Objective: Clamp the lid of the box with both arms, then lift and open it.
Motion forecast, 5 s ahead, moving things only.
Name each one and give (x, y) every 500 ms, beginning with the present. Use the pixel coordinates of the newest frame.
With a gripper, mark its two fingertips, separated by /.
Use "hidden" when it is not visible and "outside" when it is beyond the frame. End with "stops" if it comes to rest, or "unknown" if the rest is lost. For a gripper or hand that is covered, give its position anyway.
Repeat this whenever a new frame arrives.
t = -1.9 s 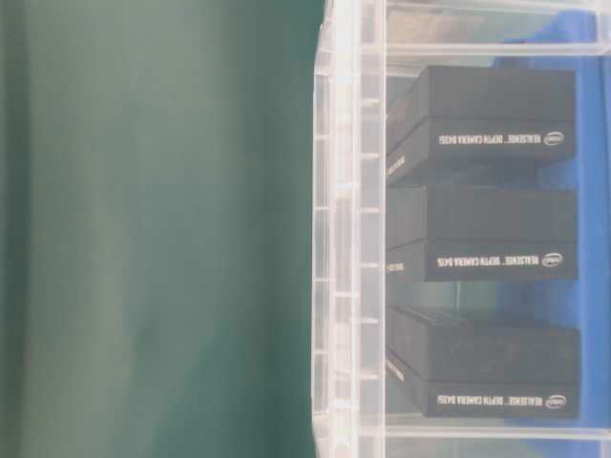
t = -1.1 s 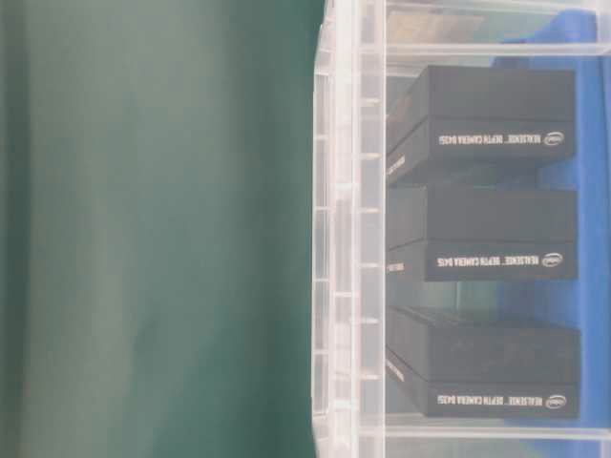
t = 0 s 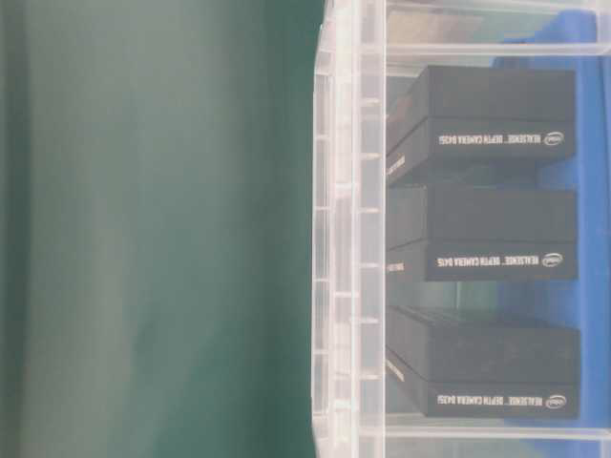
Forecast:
clear plastic lid: (336, 239) (336, 239) (336, 239) (336, 239) (336, 239) (335, 239) (326, 241) (316, 242) (297, 242) (265, 241) (254, 241)
clear plastic storage bin: (470, 234) (470, 234) (470, 234) (470, 234) (470, 234) (468, 235) (468, 238) (469, 243) stops
black D435i camera box: (480, 124) (480, 124) (480, 124) (480, 124) (480, 124) (479, 126) (479, 130) (480, 134) stops
black D415 camera box: (481, 234) (481, 234) (481, 234) (481, 234) (481, 234) (480, 235) (480, 239) (481, 245) stops
black D435i camera box: (483, 363) (483, 363) (483, 363) (483, 363) (483, 363) (481, 363) (481, 367) (482, 372) stops
right gripper: outside outside outside outside outside (368, 3)/(368, 0) (358, 3)/(358, 0) (346, 4)/(346, 0) (318, 4)/(318, 0) (285, 3)/(285, 0) (273, 2)/(273, 0)

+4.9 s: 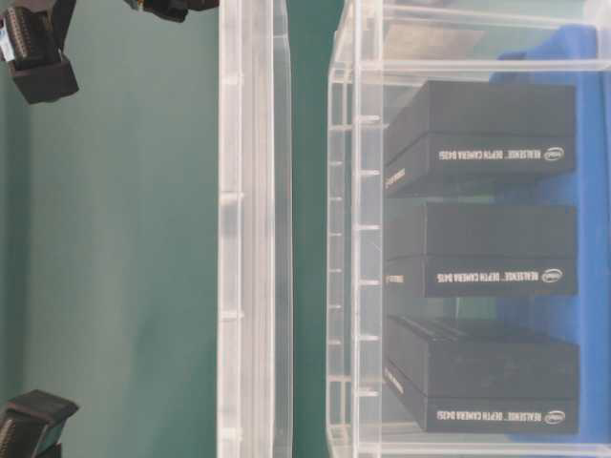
clear plastic lid: (255, 241) (250, 239) (241, 239) (239, 239) (242, 239) (280, 237) hidden hidden hidden hidden hidden

